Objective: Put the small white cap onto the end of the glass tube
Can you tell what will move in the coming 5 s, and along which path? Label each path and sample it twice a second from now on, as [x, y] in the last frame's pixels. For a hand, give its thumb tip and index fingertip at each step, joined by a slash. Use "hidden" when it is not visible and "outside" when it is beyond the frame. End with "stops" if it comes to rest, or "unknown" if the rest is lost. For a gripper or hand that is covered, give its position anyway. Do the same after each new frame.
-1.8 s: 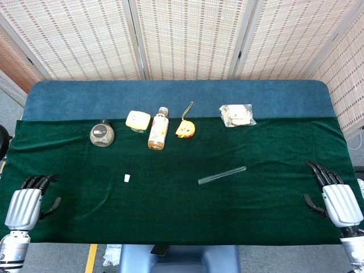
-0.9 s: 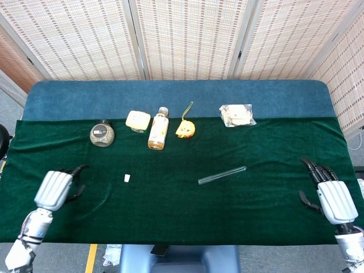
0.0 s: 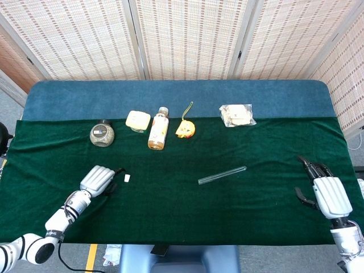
small white cap: [127, 178] [126, 179] [125, 181] [123, 184] stops
left hand: [116, 184]/[125, 170] [119, 185]/[127, 173] [119, 187]/[127, 177] [117, 189]/[124, 179] [120, 188]/[125, 177] [122, 188]/[126, 176] [122, 188]/[125, 177] [123, 188]/[124, 178] [123, 187]/[124, 179] [122, 185]/[123, 177] [119, 187]/[121, 179]
right hand: [296, 187]/[297, 156] [296, 187]/[298, 156] [296, 187]/[298, 157] [297, 188]/[299, 157] [298, 189]/[300, 157] [298, 189]/[300, 158] [297, 189]/[300, 158] [297, 189]/[299, 158] [295, 189]/[297, 158] [274, 186]/[269, 159] [244, 183]/[233, 162]

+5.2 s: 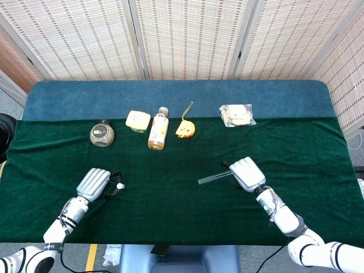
small white cap: [120, 186] [121, 187] [120, 187] [119, 185] [117, 178] [121, 171] [133, 173] [142, 175] [145, 176] [146, 177] [147, 178]
clear glass tube: [222, 175] [222, 175] [222, 176] [222, 176] [220, 173] [210, 170] [186, 172] [174, 172] [172, 172] stops
left hand: [118, 189]/[120, 181] [119, 191]/[121, 182] [118, 190]/[120, 182] [117, 189]/[118, 180] [115, 182]/[116, 173] [118, 175]/[119, 167] [130, 177]/[131, 168] [139, 179]/[140, 170] [142, 180]/[143, 171] [142, 181]/[144, 172] [143, 181]/[146, 169]
right hand: [234, 183]/[222, 163] [229, 180]/[219, 165] [225, 179]/[217, 168] [223, 179]/[217, 171] [220, 177]/[216, 168] [207, 174]/[206, 165] [184, 176]/[181, 167] [171, 177]/[168, 168] [167, 177]/[165, 168] [165, 177]/[163, 169] [163, 178]/[161, 169]

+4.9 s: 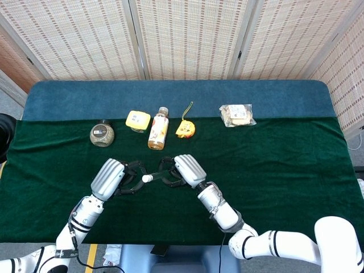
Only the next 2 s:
small white cap: [147, 179] [151, 177] [173, 174] [183, 178] [183, 178]
clear glass tube: [169, 172] [176, 171] [199, 168] [208, 169] [208, 168]
left hand: [143, 181]/[145, 173] [138, 181]/[144, 153] [124, 178]/[125, 144] [118, 180]/[120, 148] [102, 176]/[103, 148]
right hand: [162, 178]/[160, 169] [172, 176]/[170, 167] [198, 171]/[196, 162] [210, 172]/[207, 159] [225, 165]/[218, 148]

